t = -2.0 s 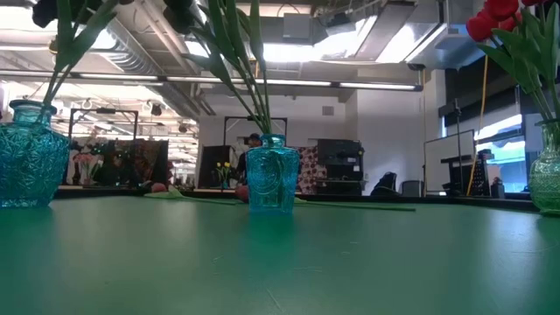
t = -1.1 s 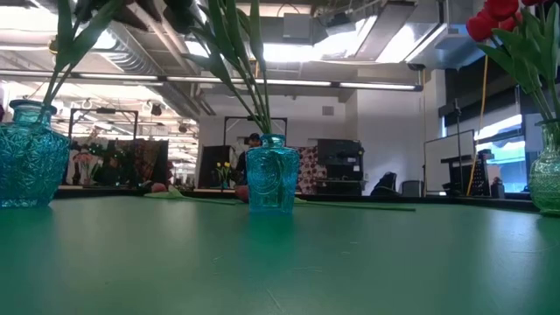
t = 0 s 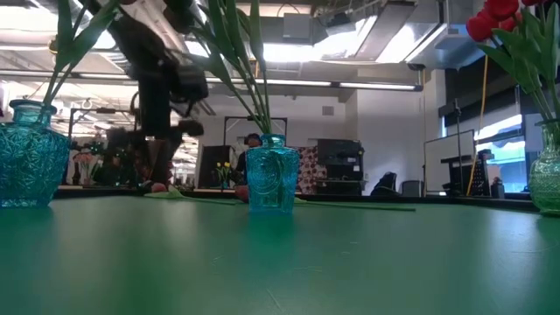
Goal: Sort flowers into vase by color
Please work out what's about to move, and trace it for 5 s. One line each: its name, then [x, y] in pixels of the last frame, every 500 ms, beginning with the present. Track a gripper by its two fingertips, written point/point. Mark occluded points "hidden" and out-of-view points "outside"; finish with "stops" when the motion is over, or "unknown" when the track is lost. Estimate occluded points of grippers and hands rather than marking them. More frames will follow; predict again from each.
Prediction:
pink tulip with green stem: [181, 194] [181, 194] [181, 194] [178, 191] [161, 101] [132, 29] [94, 11] [29, 5] [25, 9] [37, 15] [48, 22]
robot's left gripper: [152, 167]/[167, 165] [147, 187]/[161, 184] [156, 200]/[169, 196] [162, 200]/[162, 200] [194, 120]/[194, 120] outside outside outside outside outside outside

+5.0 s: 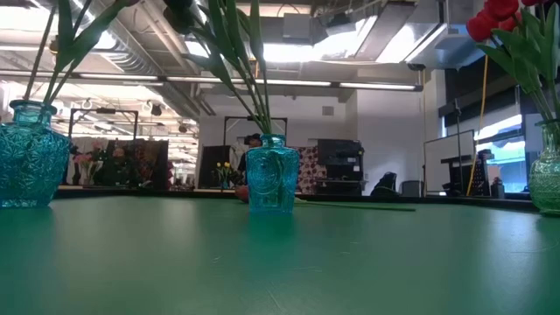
pink tulip with green stem: [48, 22] [52, 39] [56, 54] [58, 65] stops
robot's left gripper: outside outside [77, 11]/outside [69, 27]/[67, 5] outside outside outside outside outside outside outside
robot's right gripper: outside outside outside outside outside [271, 40]/[288, 59] [290, 85]/[303, 96] [302, 67]/[315, 79] [297, 28]/[308, 45] [329, 42]/[341, 68] [337, 90]/[351, 114]

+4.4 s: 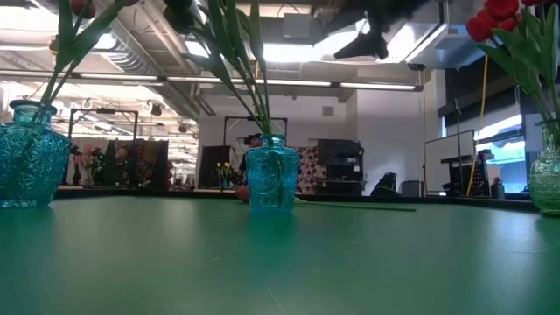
robot's right gripper: [322, 34]/[333, 58] [332, 79]/[346, 103] [335, 103]/[344, 128] [328, 87]/[335, 105] [330, 11]/[340, 24] [362, 6]/[367, 6] [398, 34]/[388, 31] [391, 114]/[389, 108] [348, 151]/[359, 153] [353, 169]/[363, 168] [385, 210]/[394, 210]

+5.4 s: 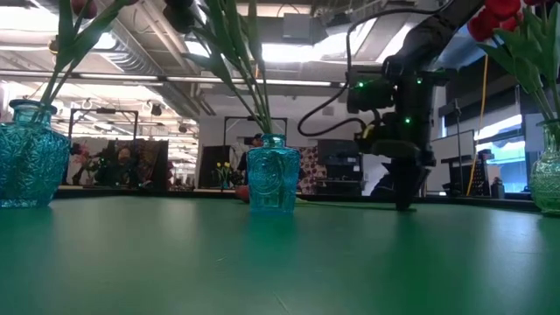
pink tulip with green stem: [299, 200] [302, 181] [359, 187] [430, 199] [500, 212] [514, 214] [512, 213] hidden hidden hidden [292, 7]
robot's right gripper: [404, 215]/[407, 215] [402, 181]/[402, 181] [466, 64]/[467, 64] outside outside outside outside [515, 27]/[515, 29] outside outside outside

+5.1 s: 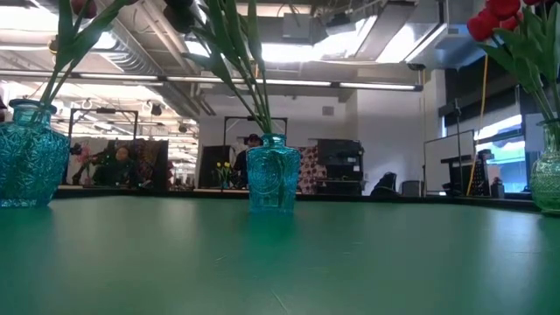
pink tulip with green stem: [292, 7] hidden hidden hidden [66, 26] [63, 33] [59, 40] [64, 54] stops

